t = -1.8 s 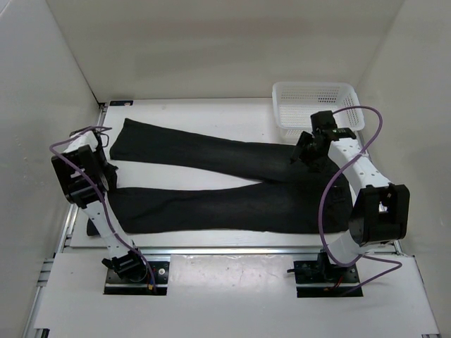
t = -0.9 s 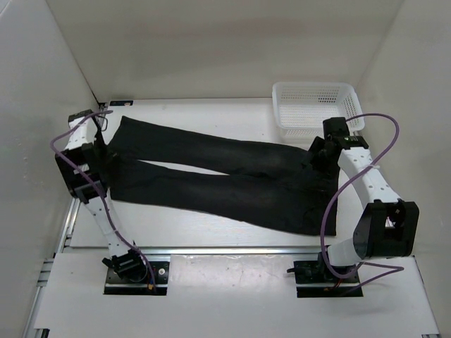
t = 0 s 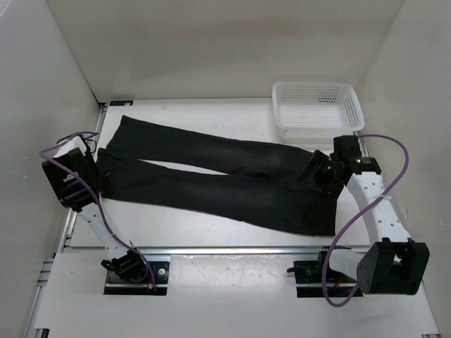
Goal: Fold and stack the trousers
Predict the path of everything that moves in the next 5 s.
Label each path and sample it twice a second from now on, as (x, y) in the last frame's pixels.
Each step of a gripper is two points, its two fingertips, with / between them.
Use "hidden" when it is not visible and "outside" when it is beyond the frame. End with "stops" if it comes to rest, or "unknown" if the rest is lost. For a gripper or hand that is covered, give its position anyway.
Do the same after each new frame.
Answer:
black trousers: (225, 177) (225, 177) (225, 177) (226, 177) (227, 177) (224, 167) (225, 170) (228, 173) (231, 171) (234, 167) (235, 164)
robot's left gripper: (107, 196)/(107, 196) (94, 198)/(105, 185) (100, 193)/(100, 193) (102, 184)/(102, 184) (103, 182)/(103, 182) (102, 180)/(102, 180) (95, 168)/(95, 168) (96, 157)/(96, 157) (118, 131)/(118, 131) (128, 124)/(128, 124) (131, 114)/(133, 112)
robot's right gripper: (299, 181)/(318, 193) (295, 201)/(314, 216) (293, 209)/(310, 226) (292, 222)/(305, 239) (297, 220)/(305, 233) (310, 218)/(310, 218) (328, 200)/(328, 200) (336, 206)/(336, 206) (331, 183)/(331, 183) (333, 174)/(333, 174) (332, 167)/(333, 167)

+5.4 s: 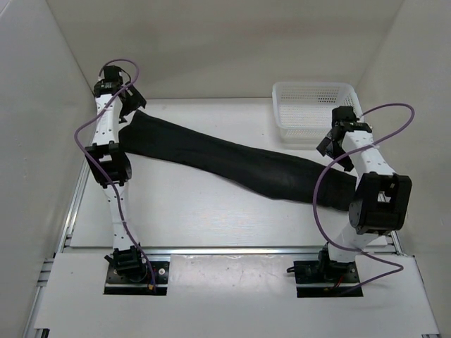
black trousers: (235, 163) (235, 163) (235, 163) (235, 163) (235, 162) (236, 162) (237, 161) (237, 159) (236, 155) (237, 148) (239, 153)
robot's left gripper: (127, 121)/(142, 108) (106, 147)/(122, 134) (126, 151)/(131, 146) (128, 148)/(128, 148) (127, 149)/(128, 148) (128, 150)/(128, 150) (128, 150)/(128, 150) (127, 151)/(127, 151) (125, 154)/(126, 153) (123, 136)/(123, 136) (118, 139)/(118, 138)
robot's right gripper: (326, 156)/(345, 169) (318, 185)/(324, 191) (312, 182)/(325, 200) (315, 192)/(324, 209) (327, 198)/(329, 203) (329, 190)/(332, 195) (333, 185)/(341, 198) (324, 193)/(331, 207) (329, 185)/(331, 190) (345, 150)/(345, 151) (350, 168)/(350, 170)

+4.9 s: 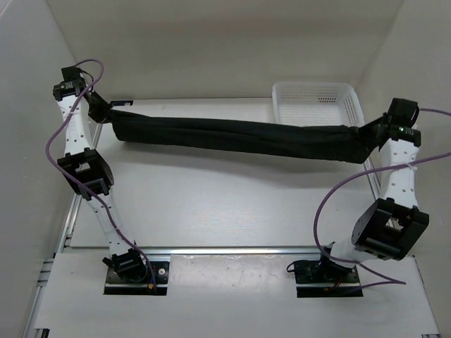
black trousers: (240, 138) (235, 181) (235, 181) (233, 181) (227, 180) (220, 180) (242, 186) (243, 186) (243, 186) stops
robot's left gripper: (116, 120)/(116, 120) (106, 178)/(120, 164) (107, 185)/(121, 170) (115, 184)/(123, 174) (106, 168)/(107, 167) (120, 130)/(121, 129) (184, 176)/(208, 175) (198, 164)/(220, 164) (198, 179)/(215, 180) (203, 181)/(205, 182) (197, 161)/(199, 161)
robot's right gripper: (355, 135)/(356, 137) (354, 178)/(363, 201) (343, 155)/(356, 175) (339, 152)/(353, 171) (339, 154)/(354, 174) (338, 156)/(353, 176) (336, 163)/(351, 182) (326, 168)/(342, 186) stops

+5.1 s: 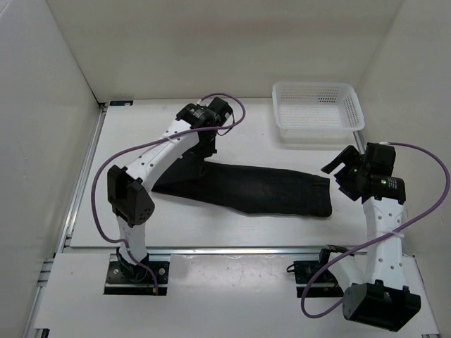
black trousers: (239, 185) (244, 188) (247, 189) (246, 189) (232, 184) (218, 180) (210, 175) (221, 177) (230, 178) (233, 178) (237, 178)
robot's left gripper: (201, 157)/(203, 157) (220, 186)/(222, 187) (220, 176)/(243, 178) (154, 171)/(173, 164) (157, 184)/(176, 178) (161, 181)/(163, 180) (152, 138)/(154, 137) (215, 148)/(218, 148) (235, 156)/(237, 155) (250, 165)/(252, 164) (257, 165)/(269, 163)
robot's right gripper: (323, 169)/(340, 186) (324, 169)/(340, 186) (324, 169)/(341, 187) (322, 170)/(339, 186) (322, 170)/(339, 186) (322, 170)/(339, 187) (311, 181)/(320, 189) (292, 195)/(292, 195) (279, 200)/(279, 200) (275, 199)/(275, 199) (272, 199)/(273, 199)

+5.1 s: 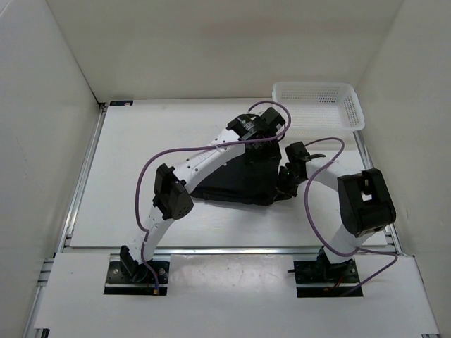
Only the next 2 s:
robot's left gripper: (256, 166)/(275, 162) (223, 144)/(223, 144) (202, 185)/(202, 185) (210, 163)/(210, 163) (206, 167)/(206, 167)
robot's right gripper: (271, 197)/(274, 199) (290, 192)/(290, 192) (267, 186)/(267, 186) (272, 162)/(272, 162) (268, 169)/(273, 170)

